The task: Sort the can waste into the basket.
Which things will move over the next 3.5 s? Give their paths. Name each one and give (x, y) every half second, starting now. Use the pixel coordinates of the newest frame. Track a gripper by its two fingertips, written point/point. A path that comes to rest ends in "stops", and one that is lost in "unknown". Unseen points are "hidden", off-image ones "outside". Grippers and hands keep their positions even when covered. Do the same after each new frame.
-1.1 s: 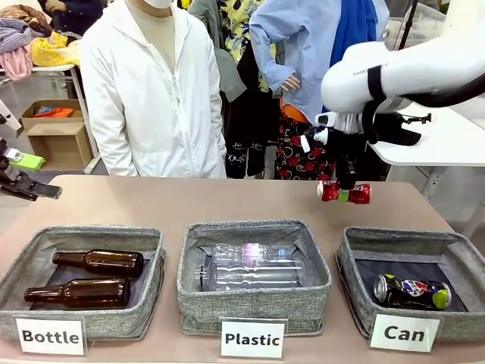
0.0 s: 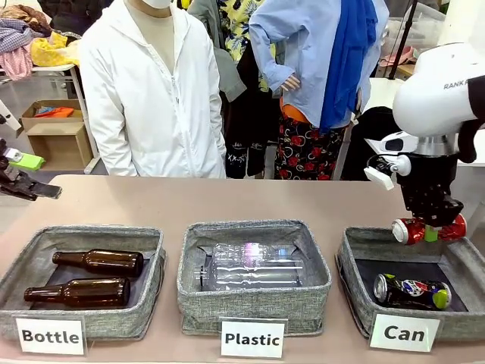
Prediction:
crushed red soda can: (429, 229) (404, 257) (399, 264) stops
robot's right gripper: (419, 230)/(433, 240) (407, 229)/(425, 241) (401, 224)/(427, 241) (361, 212)/(373, 217) (352, 171)/(371, 150) (352, 146)/(376, 119) stops

